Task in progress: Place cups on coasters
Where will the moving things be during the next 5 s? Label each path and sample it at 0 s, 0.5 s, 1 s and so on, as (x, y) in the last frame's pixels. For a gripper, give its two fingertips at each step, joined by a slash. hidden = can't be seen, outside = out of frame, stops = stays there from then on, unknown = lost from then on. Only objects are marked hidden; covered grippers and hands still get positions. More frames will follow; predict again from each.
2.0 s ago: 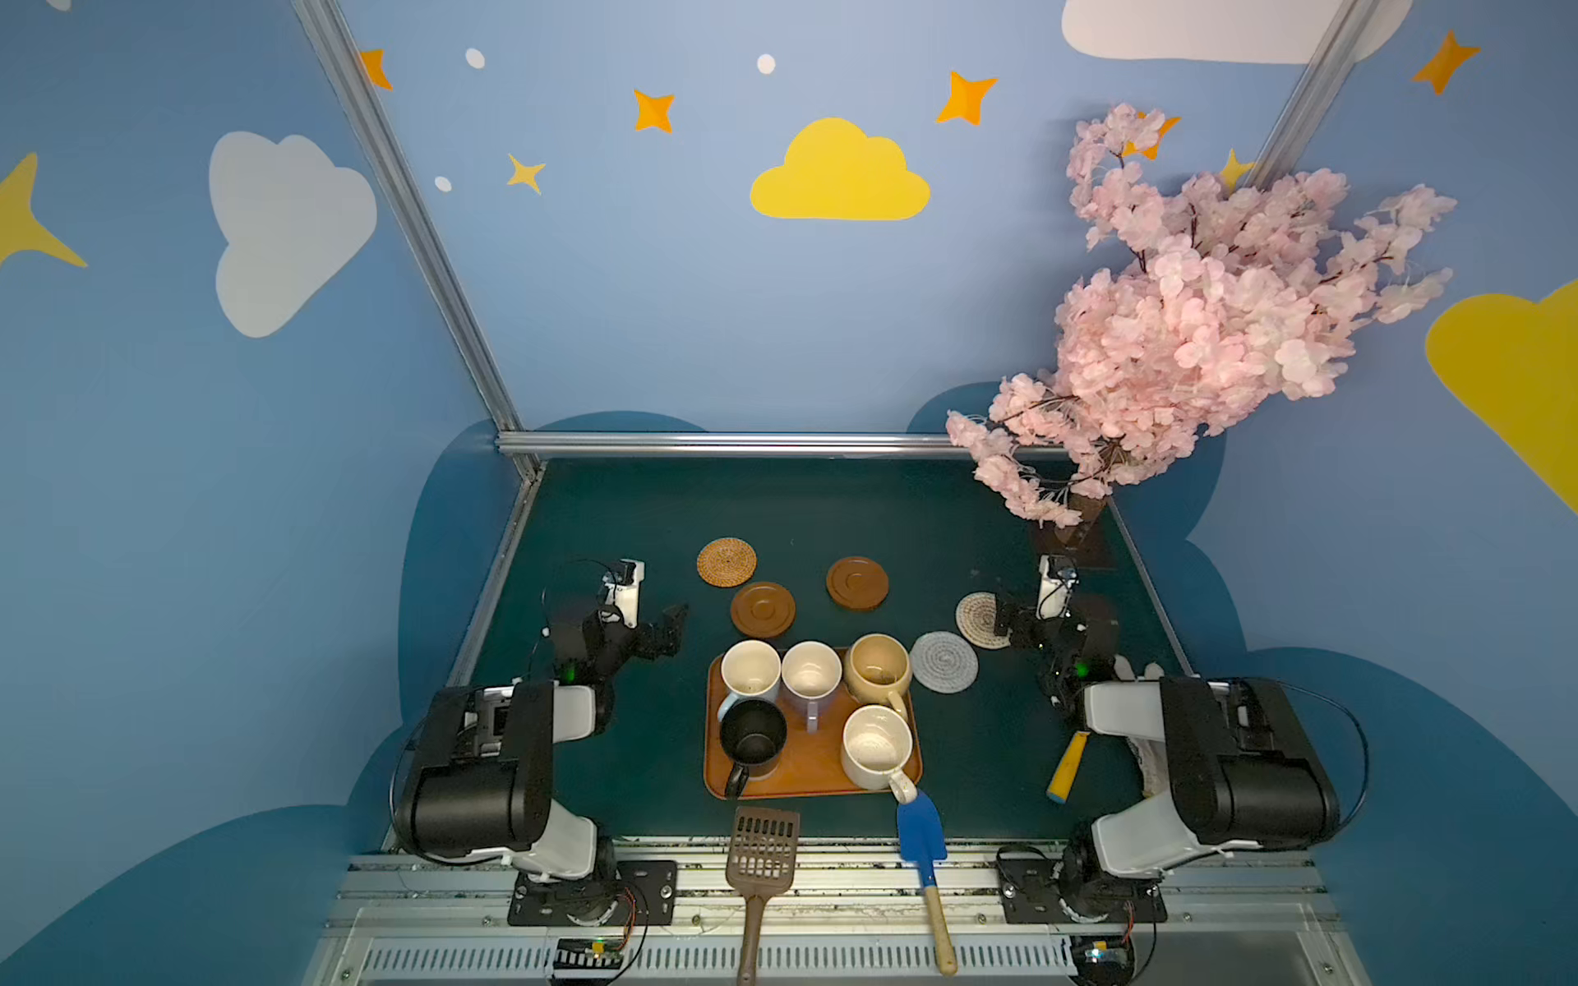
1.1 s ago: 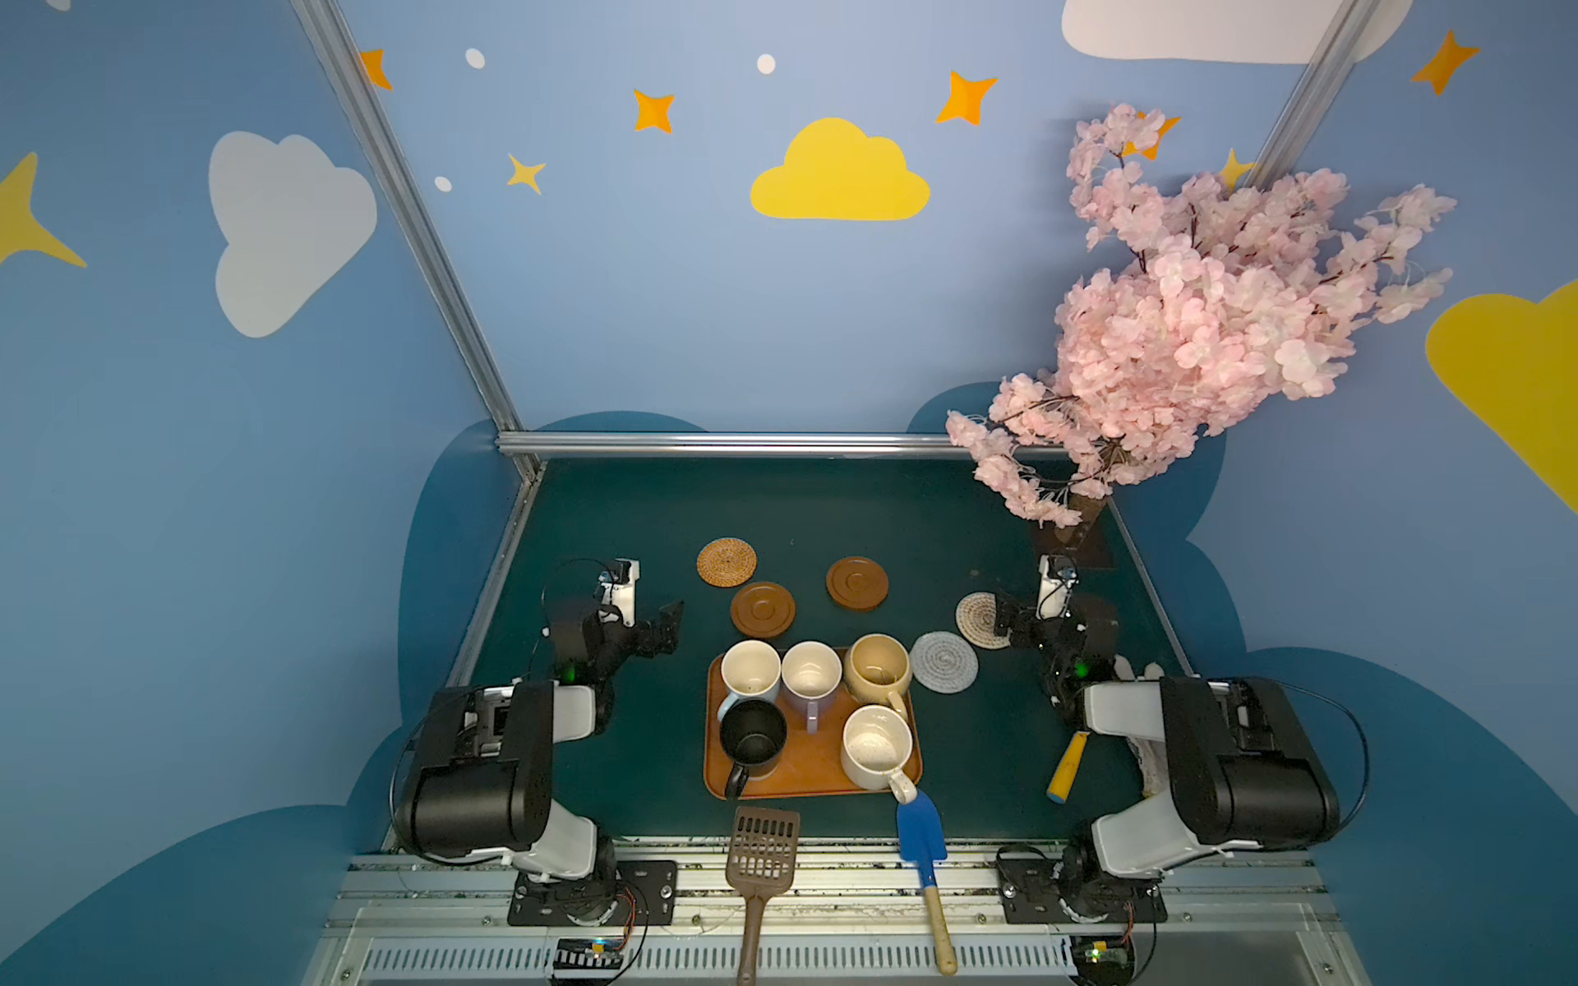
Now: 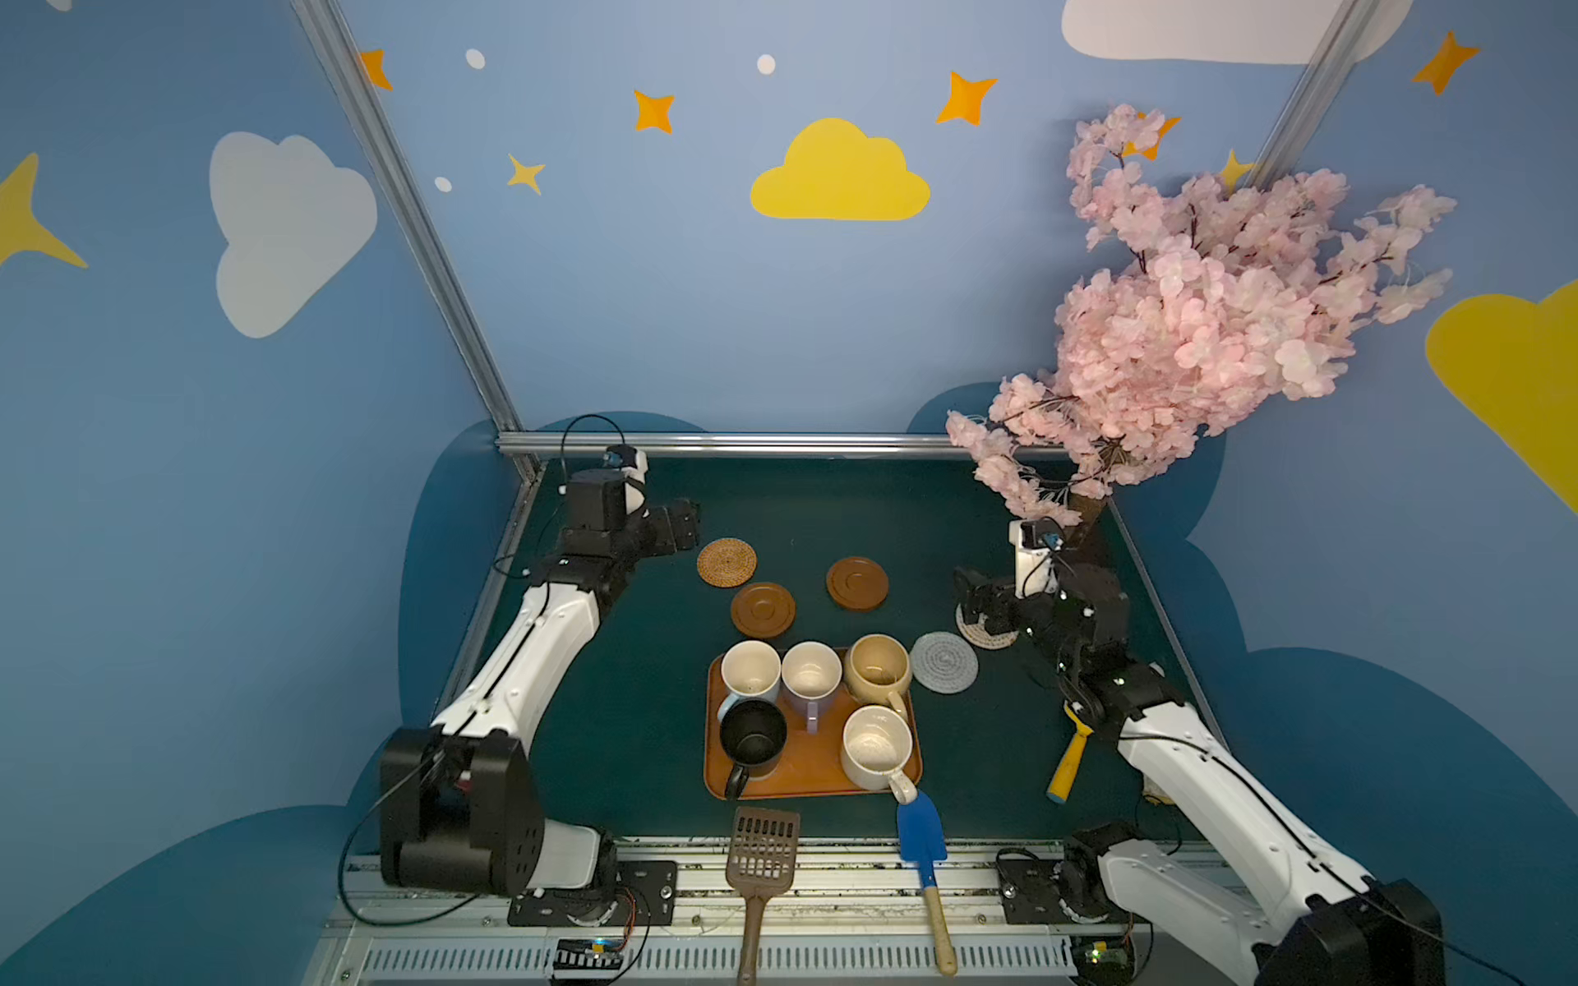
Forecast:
tan woven coaster: (725, 562) (725, 562) (723, 564) (714, 578) (705, 593) stops
left gripper: (695, 503)/(695, 545) (750, 518)/(750, 550) (758, 532)/(751, 560) (751, 546)/(743, 574) (738, 555)/(734, 585) (735, 555)/(731, 585) (732, 555)/(729, 586) (733, 555)/(731, 587) (739, 544)/(738, 576) (758, 530)/(764, 560) (768, 529)/(775, 561)
right gripper: (964, 619)/(959, 574) (858, 609)/(848, 572) (823, 618)/(809, 588) (795, 617)/(780, 592) (782, 611)/(767, 587) (783, 606)/(768, 581) (784, 600)/(769, 575) (784, 595)/(769, 570) (794, 578)/(780, 553) (845, 581)/(833, 558) (856, 592)/(841, 567)

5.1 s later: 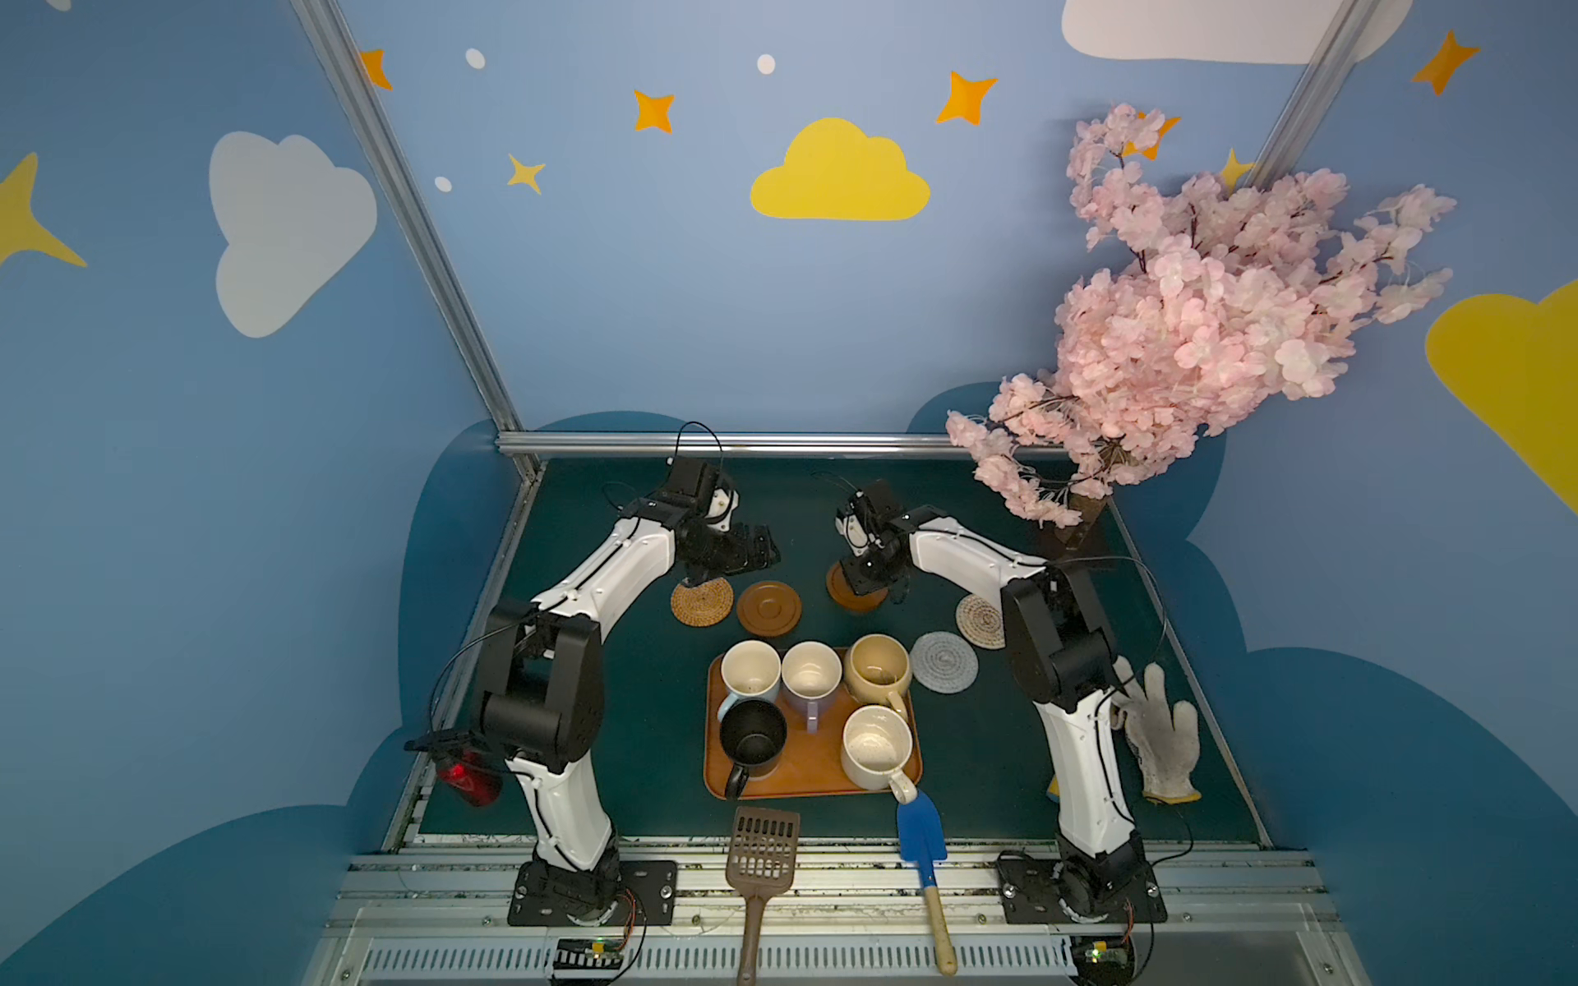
blue-grey woven coaster: (942, 661) (942, 661) (942, 661) (942, 661) (942, 661) (942, 661) (935, 651) (924, 627) (915, 599) stops
left gripper: (769, 530)/(777, 562) (767, 537)/(777, 567) (767, 537)/(777, 567) (798, 527)/(802, 560) (847, 521)/(845, 560) (910, 549)/(900, 585) (908, 558)/(897, 592) (887, 553)/(878, 587) (886, 553)/(879, 585) (891, 544)/(884, 578) (875, 536)/(870, 573)
right gripper: (856, 594)/(841, 569) (856, 601)/(841, 577) (848, 609)/(833, 584) (866, 606)/(854, 574) (900, 606)/(892, 566) (950, 644)/(948, 608) (945, 659)/(945, 630) (929, 639)/(927, 612) (927, 614)/(922, 587) (964, 628)/(959, 601) (974, 622)/(970, 595)

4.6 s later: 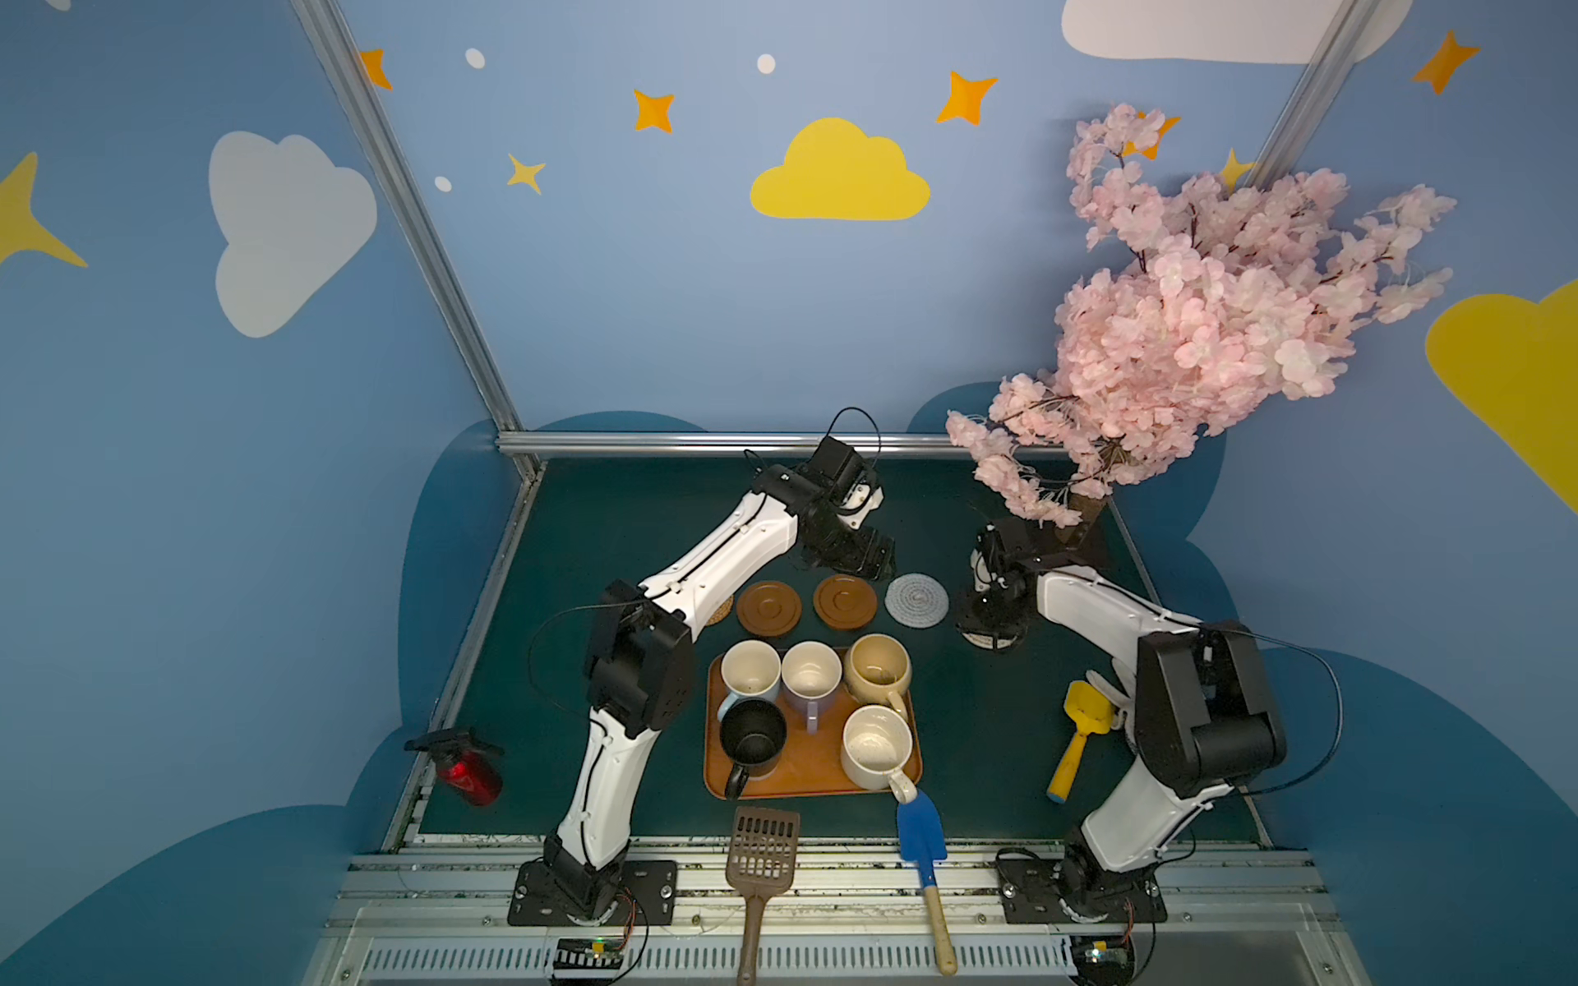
left gripper: (893, 542)/(885, 577) (871, 535)/(867, 572) (849, 533)/(849, 571) (833, 540)/(836, 577) (826, 545)/(831, 583) (821, 547)/(824, 587) (811, 547)/(814, 587) (808, 547)/(810, 587) stops
right gripper: (971, 631)/(967, 604) (975, 620)/(971, 593) (978, 609)/(976, 582) (980, 602)/(977, 575) (977, 612)/(973, 585) (971, 631)/(969, 604) (964, 631)/(959, 604) (968, 624)/(964, 597) (971, 619)/(968, 592) (965, 608)/(961, 581) (957, 593)/(949, 566)

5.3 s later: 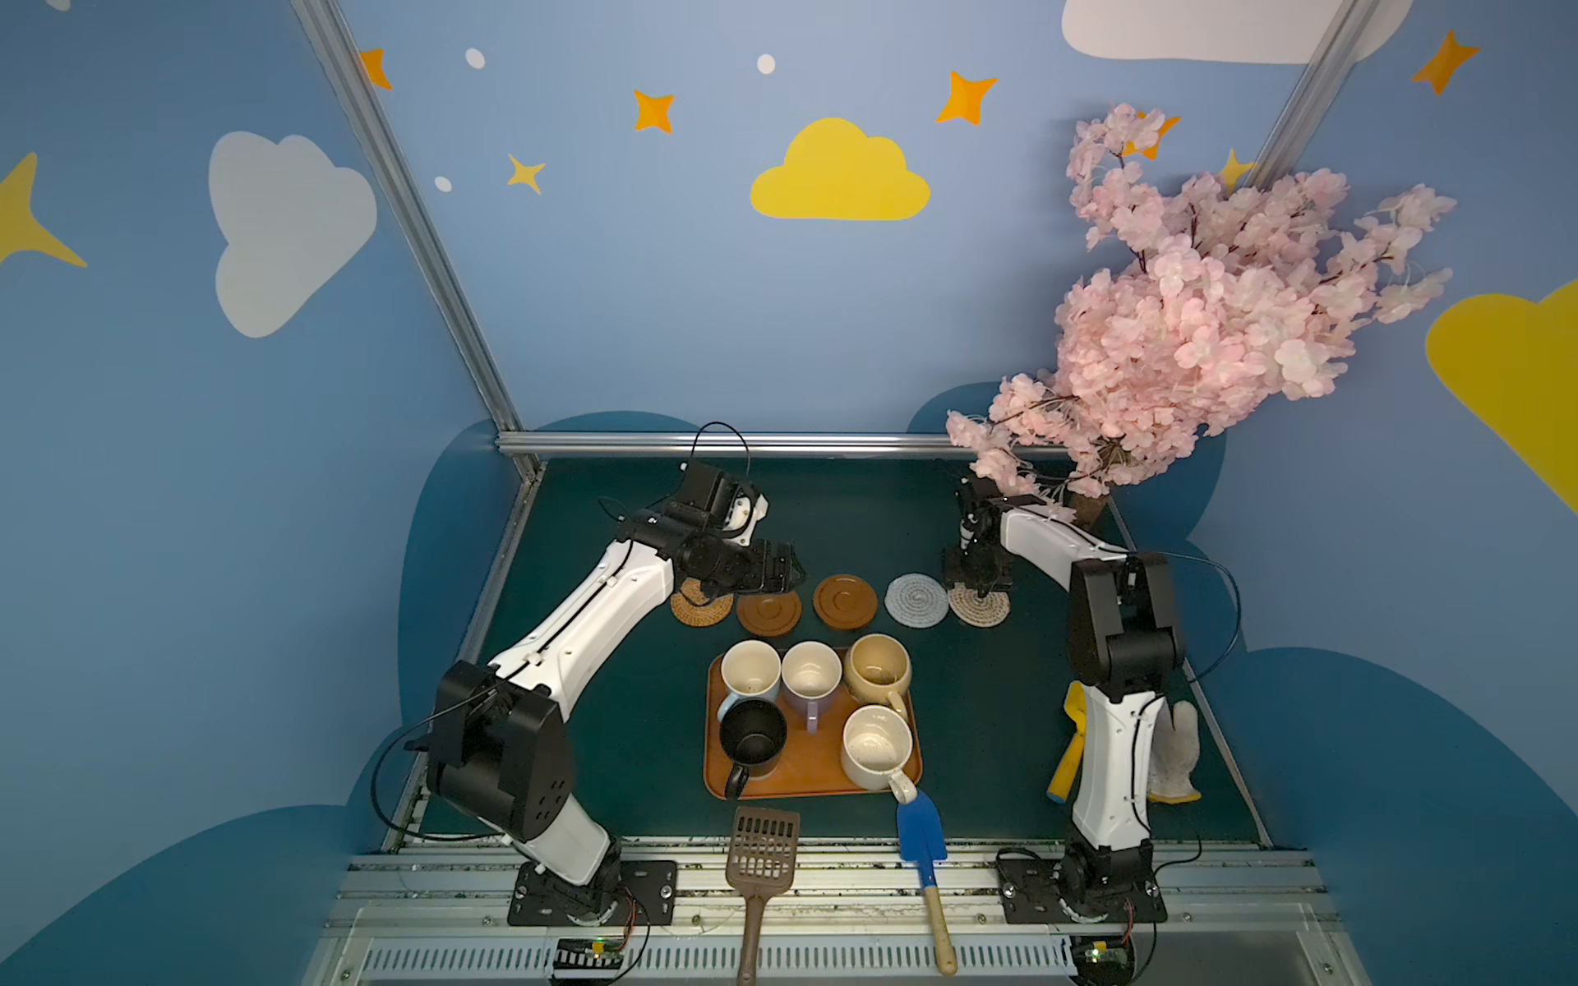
left gripper: (796, 547)/(799, 589) (792, 547)/(794, 589) (789, 545)/(794, 587) (750, 614)/(754, 655) (721, 679)/(723, 714) (723, 681)/(720, 707) (726, 684)/(721, 708) (732, 693)/(727, 712) (732, 693)/(727, 710) (732, 690)/(727, 710) (730, 678)/(725, 696)
right gripper: (952, 587)/(944, 560) (964, 592)/(954, 564) (964, 584)/(957, 555) (936, 628)/(934, 586) (928, 652)/(925, 609) (919, 646)/(917, 604) stops

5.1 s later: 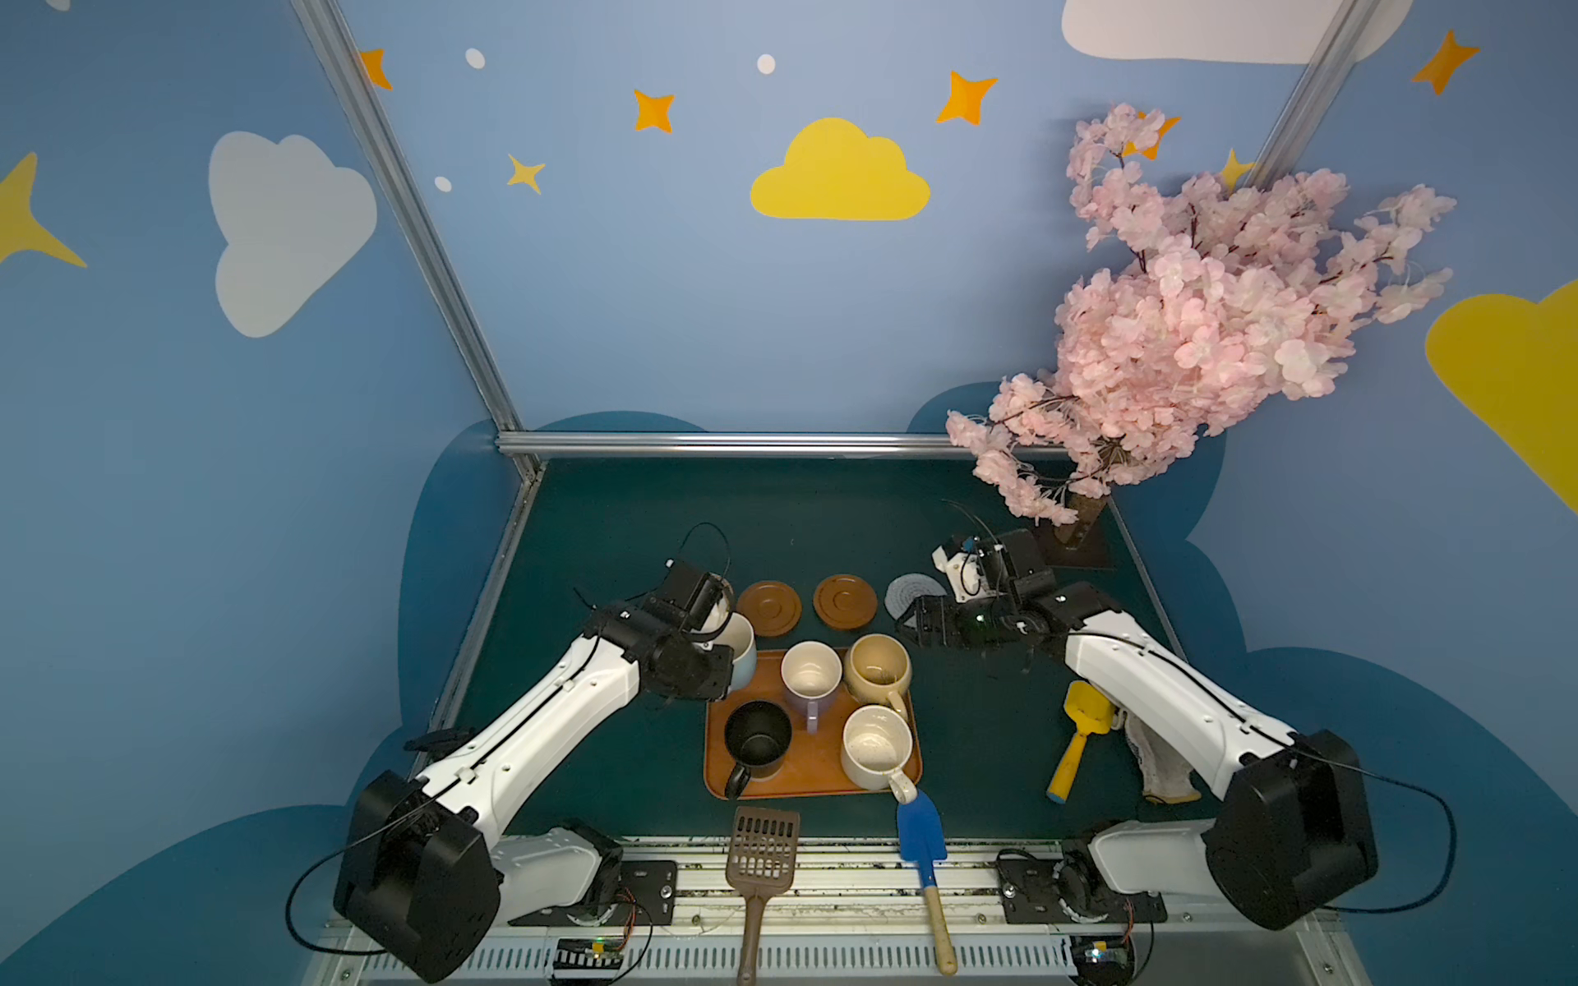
pale blue mug with white interior: (725, 653) (713, 601) (705, 562) (703, 574) stops
left gripper: (730, 675)/(725, 693) (727, 619)/(722, 636) (722, 579)/(718, 597) (720, 589)/(715, 606) (719, 593)/(714, 610) (718, 594)/(713, 611) (721, 588)/(716, 611) (738, 585)/(736, 615) (757, 583)/(758, 619) (765, 584)/(767, 624) (766, 587)/(768, 628)
right gripper: (910, 643)/(907, 601) (905, 634)/(900, 594) (902, 631)/(900, 592) (902, 631)/(900, 592) (902, 631)/(899, 592) (902, 631)/(897, 592) (902, 631)/(897, 592) (907, 664)/(899, 627) (913, 702)/(902, 669) (909, 714)/(901, 686) (900, 709)/(899, 687)

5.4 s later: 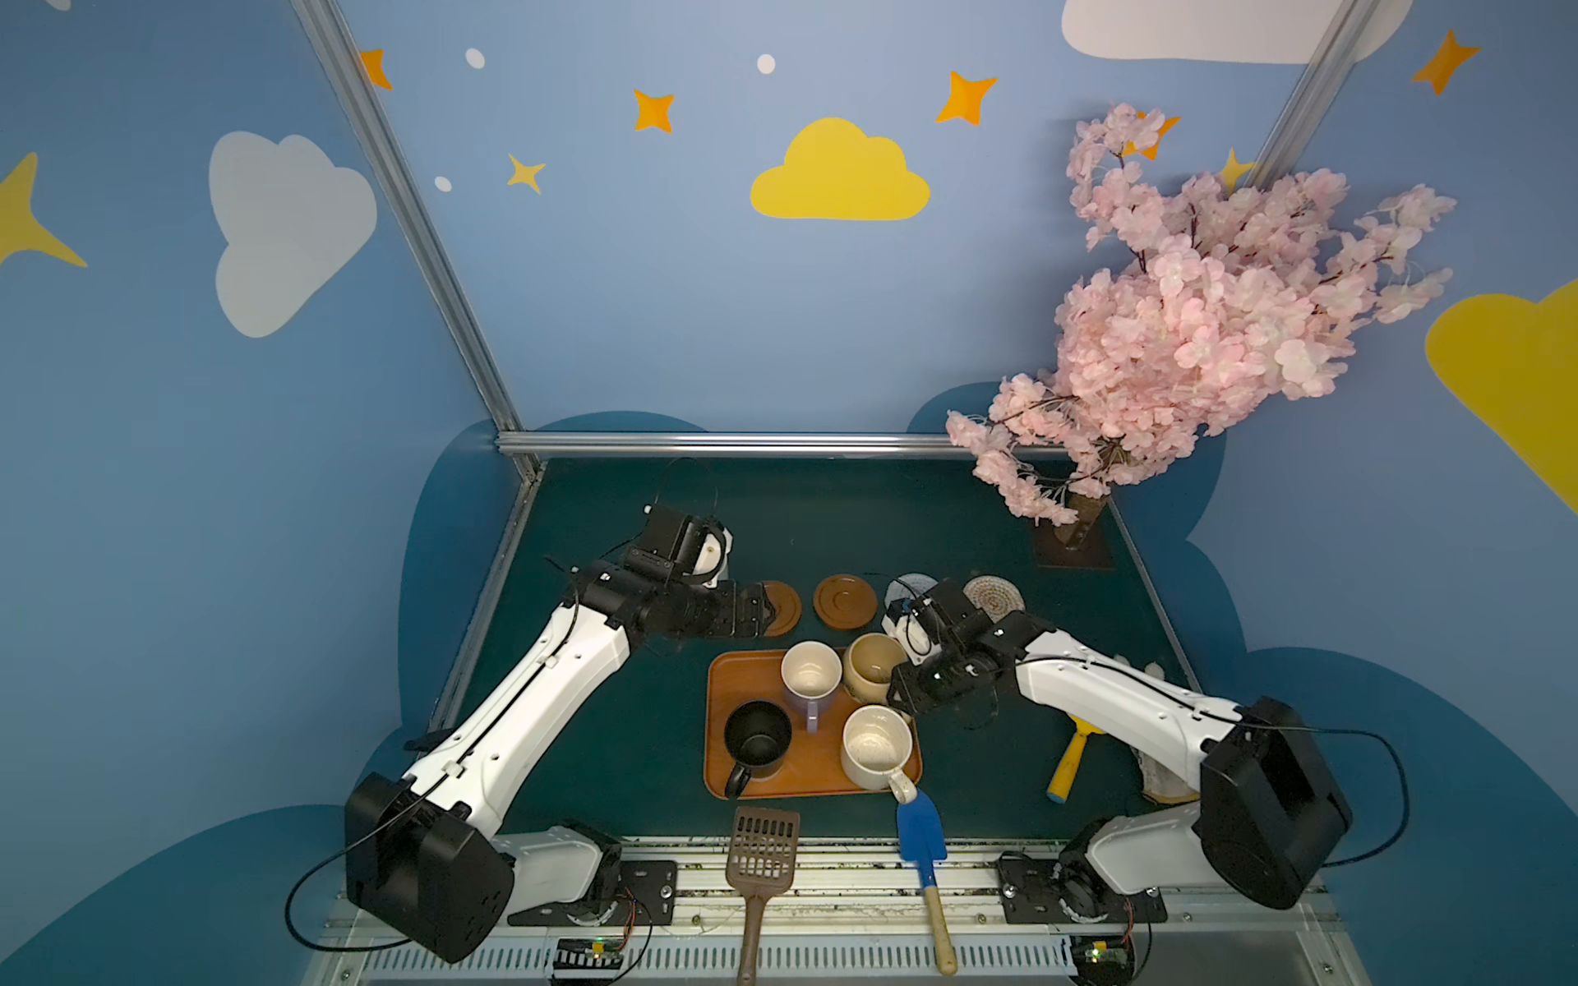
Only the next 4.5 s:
beige ceramic mug: (878, 670) (878, 645) (878, 619) (857, 581) (813, 564) (790, 572) (781, 584) stops
left gripper: (767, 589)/(769, 631) (761, 586)/(764, 629) (755, 583)/(758, 627) (748, 573)/(750, 617) (748, 571)/(749, 613) (743, 576)/(745, 617) (740, 579)/(741, 621) (736, 583)/(736, 625) stops
right gripper: (893, 705)/(897, 688) (892, 681)/(897, 665) (891, 658)/(897, 642) (870, 622)/(878, 608) (824, 602)/(834, 591) (799, 608)/(810, 600) (787, 619)/(801, 613) (782, 623)/(797, 618) stops

